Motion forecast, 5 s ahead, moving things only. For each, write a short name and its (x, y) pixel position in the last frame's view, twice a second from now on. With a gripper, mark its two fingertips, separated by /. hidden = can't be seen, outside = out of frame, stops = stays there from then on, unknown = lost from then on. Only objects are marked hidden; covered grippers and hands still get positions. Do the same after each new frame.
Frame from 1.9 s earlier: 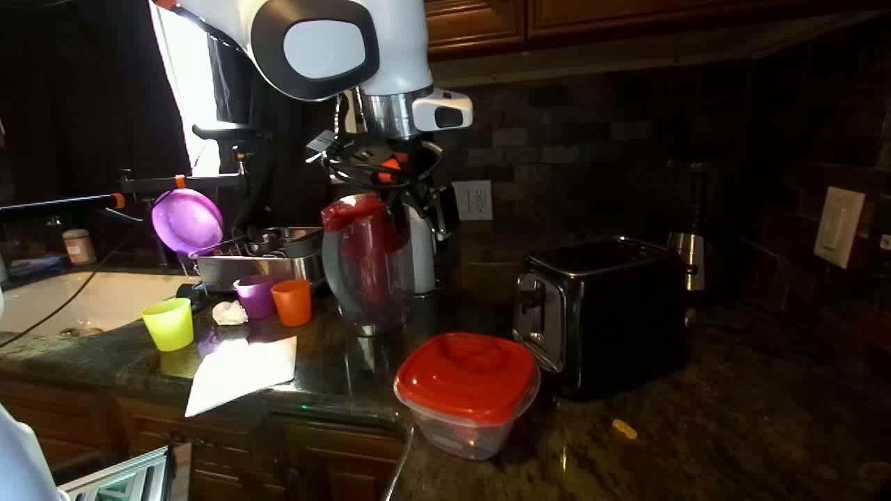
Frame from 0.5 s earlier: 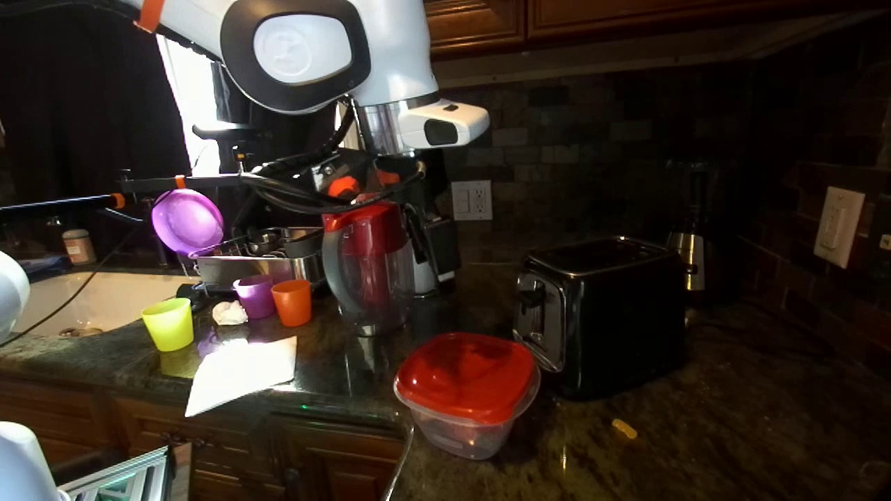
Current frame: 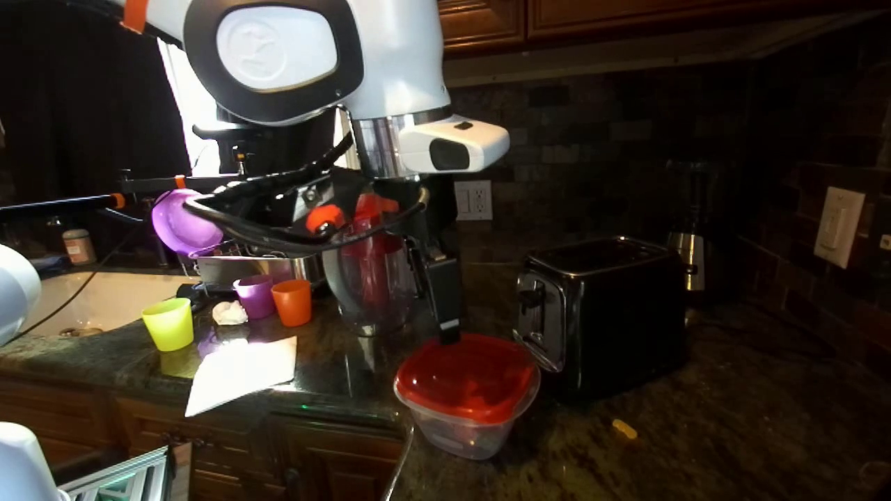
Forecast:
gripper: (450, 342)/(427, 300) (463, 408)/(431, 350) (483, 442)/(451, 377) (496, 445)/(466, 380) (502, 438)/(472, 376) (497, 431)/(471, 371) (493, 419)/(480, 386) (495, 409)/(486, 388) (498, 409)/(486, 383) (505, 421)/(478, 363) (489, 415)/(472, 377)

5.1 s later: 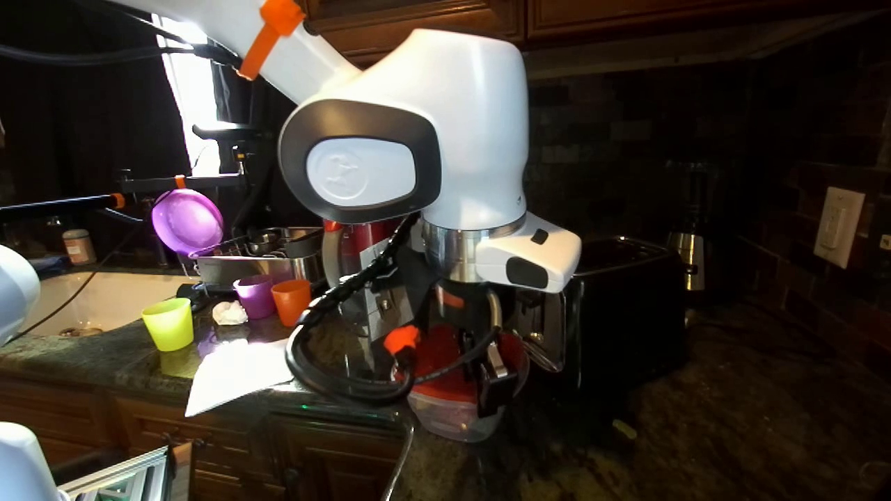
red plastic lid: (458, 362) (446, 360) (442, 355) (440, 348) (437, 326) (449, 319) (484, 333) (526, 369) (539, 440) (548, 474) (557, 491)
clear plastic container: (459, 387) (450, 382) (446, 379) stops
clear bag of colorful candy: (457, 415) (447, 409) (444, 405) (441, 402) (440, 399) (440, 398) (440, 398) (440, 398) (440, 398) hidden hidden
gripper: (487, 414)/(472, 380) (482, 404)/(476, 391) (482, 398)/(476, 385) (475, 384)/(469, 372) (466, 361)/(460, 348) (481, 355)/(475, 341) (511, 381)/(506, 363) (551, 427)/(546, 405) outside/(557, 480) outside outside

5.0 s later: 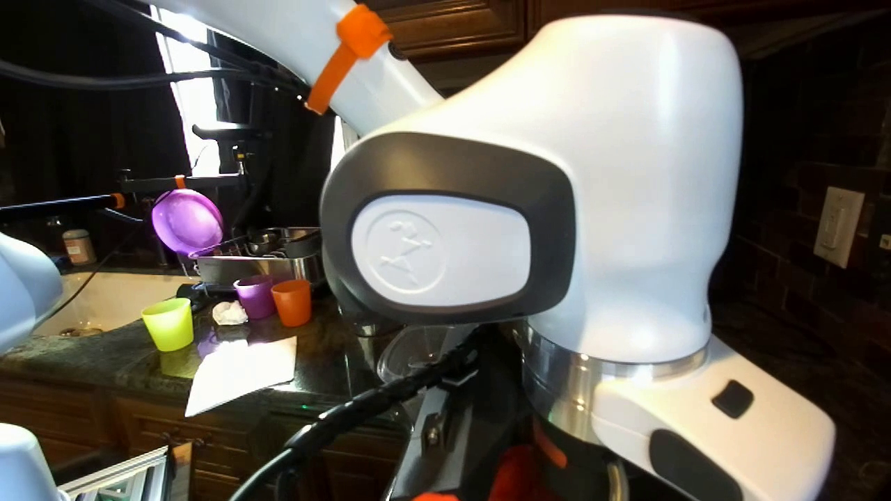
gripper: outside outside outside/(584, 458) (550, 388)/(515, 337) (472, 342)/(455, 306) (454, 347)/(440, 314) (452, 364)/(438, 330) (449, 377)/(433, 343) (450, 384)/(431, 351) (458, 391)/(436, 358) (459, 402)/(438, 368)

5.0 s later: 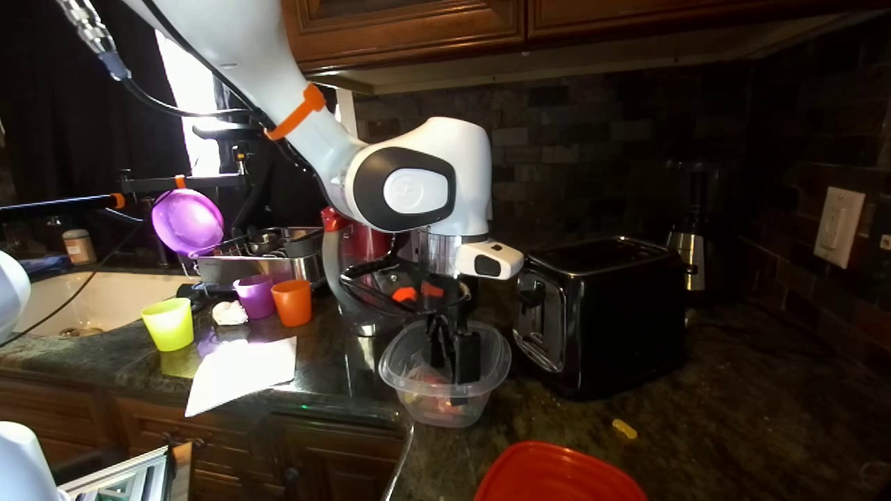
clear bag of colorful candy: (441, 398) (446, 402) (447, 397) (450, 385) (454, 355) (463, 316) (487, 278) (530, 265) (597, 296) (636, 358) (675, 419)
gripper: (459, 402)/(438, 368) (451, 407)/(440, 381) (454, 392)/(452, 386) (457, 384)/(456, 381) (463, 352)/(462, 350) (462, 307)/(461, 305) (481, 263)/(480, 262) (539, 254)/(537, 252) (605, 290)/(603, 287) (658, 336)/(655, 333) (688, 413)/(685, 409)

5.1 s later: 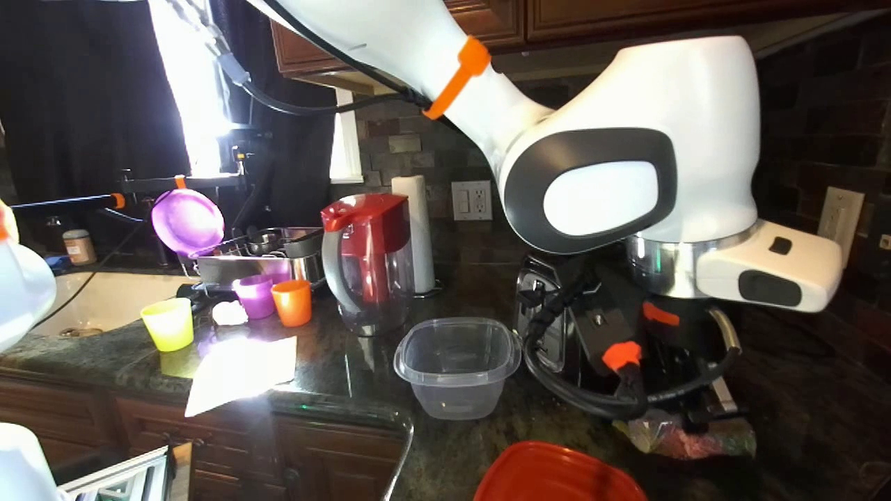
clear bag of colorful candy: (685, 436) (693, 467) (692, 466) (692, 466) (692, 466) (692, 466) (692, 466) (692, 466) hidden hidden hidden
gripper: (694, 430)/(691, 426) (697, 454)/(690, 443) (715, 446)/(686, 389) (651, 441)/(622, 363) (603, 468)/(560, 383) outside/(539, 424) outside/(540, 473) outside outside outside outside

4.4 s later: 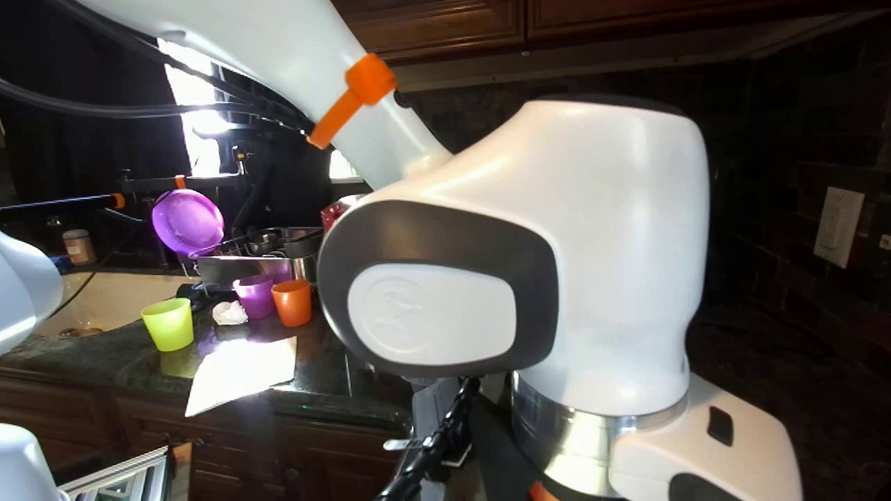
red plastic lid: hidden hidden hidden hidden hidden hidden hidden (592, 494) (560, 473) (526, 434) (493, 377)
gripper: outside outside outside outside outside outside outside outside outside (587, 483)/(580, 474) (552, 400)/(546, 394)

